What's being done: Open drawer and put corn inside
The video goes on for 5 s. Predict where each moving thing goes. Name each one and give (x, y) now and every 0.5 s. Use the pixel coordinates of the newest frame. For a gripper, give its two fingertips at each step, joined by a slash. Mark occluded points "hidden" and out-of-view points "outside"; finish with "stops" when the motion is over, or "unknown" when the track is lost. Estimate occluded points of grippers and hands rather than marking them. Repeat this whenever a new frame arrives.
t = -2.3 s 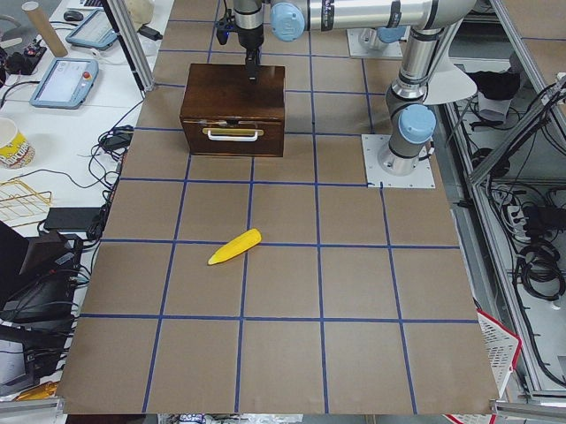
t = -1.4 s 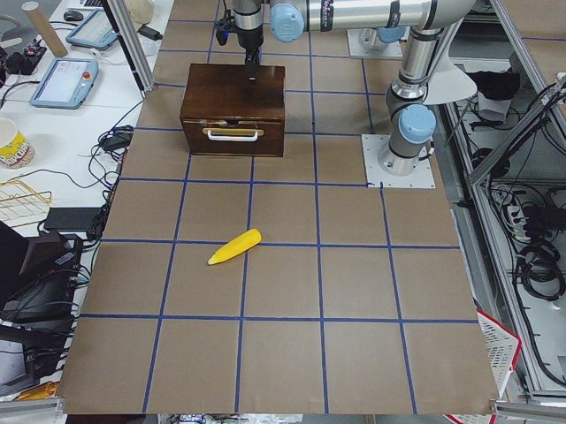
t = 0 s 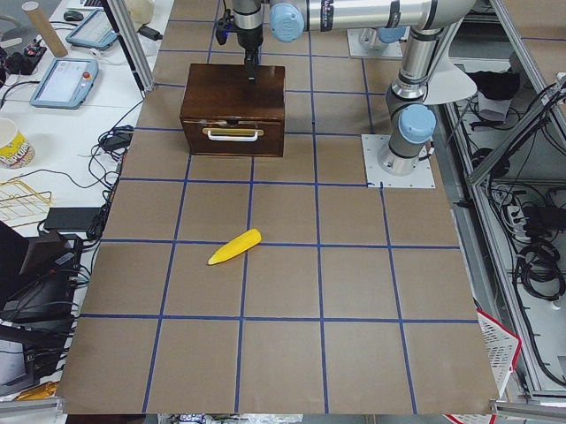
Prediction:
robot's left gripper: (253, 84)/(256, 66) (253, 85)/(255, 67) (246, 98)/(245, 77) (240, 120)/(240, 97) (235, 142)/(238, 117) (227, 156)/(232, 130) (230, 160)/(234, 135) stops

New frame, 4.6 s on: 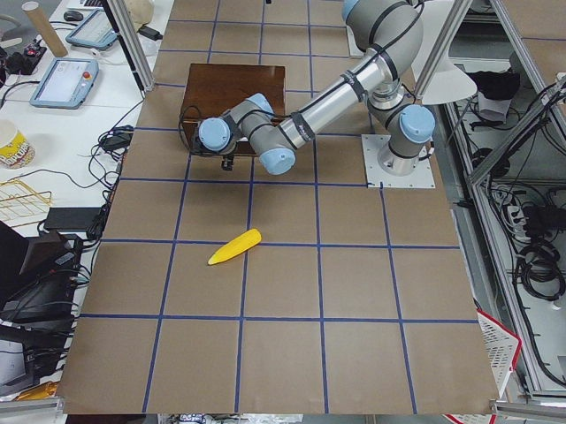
wooden drawer with white handle: (233, 121) (233, 121) (233, 121) (233, 122) (233, 124) (233, 126) (233, 131) (233, 135) (232, 141) (232, 147) (232, 151)
robot's left gripper: (232, 161)/(234, 137) (232, 161)/(234, 137) (230, 163)/(232, 138) (227, 164)/(230, 140) (225, 166)/(228, 141) (224, 170)/(228, 145) (225, 176)/(228, 152) (225, 181)/(228, 156) (225, 186)/(229, 161) (224, 193)/(228, 168) (221, 197)/(226, 173)

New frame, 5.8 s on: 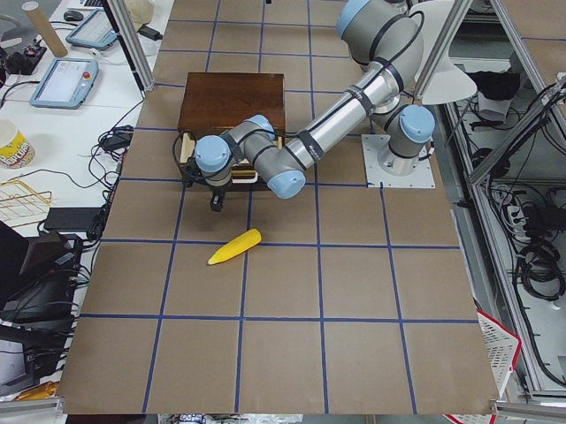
yellow corn cob: (236, 246) (236, 246) (236, 246) (236, 246) (236, 246) (236, 246) (234, 244) (232, 242) (226, 230) (218, 203) (220, 173)
robot's left gripper: (220, 205)/(226, 180) (219, 213)/(226, 188) (217, 215)/(224, 190) (222, 234)/(219, 208) (232, 243)/(223, 219) (244, 252)/(233, 231) (245, 253)/(234, 233) (241, 248)/(236, 238) (234, 239)/(229, 229) (225, 201)/(222, 191) (222, 155)/(221, 147)

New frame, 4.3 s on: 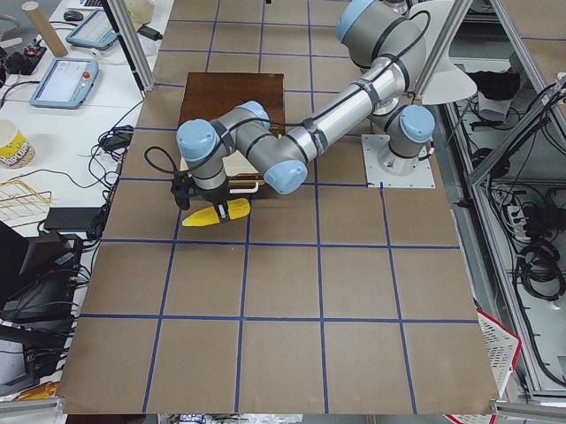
yellow corn cob: (218, 213) (219, 183) (221, 154) (222, 145) (222, 152) (222, 159) (222, 162) (223, 165) stops
robot's left gripper: (226, 220)/(223, 209) (223, 167)/(221, 159) (226, 147)/(226, 139) (229, 151)/(229, 144) (229, 159)/(229, 153) (228, 163)/(228, 157) (227, 169)/(228, 149) (228, 162)/(229, 139) (223, 128)/(228, 107) (228, 88)/(233, 70) (242, 72)/(247, 55)

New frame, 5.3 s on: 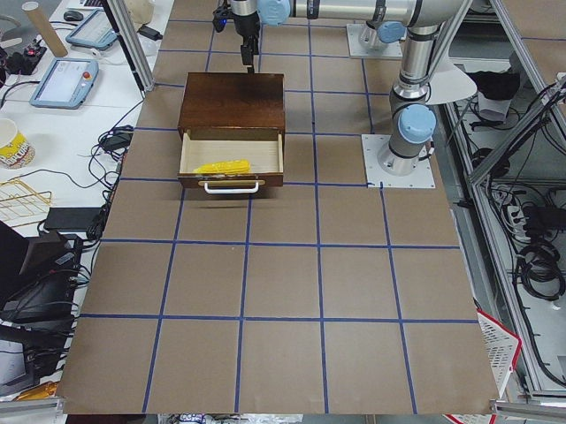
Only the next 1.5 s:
robot's left gripper: (252, 73)/(257, 56) (264, 75)/(267, 58) (268, 74)/(271, 57) (269, 74)/(271, 57)

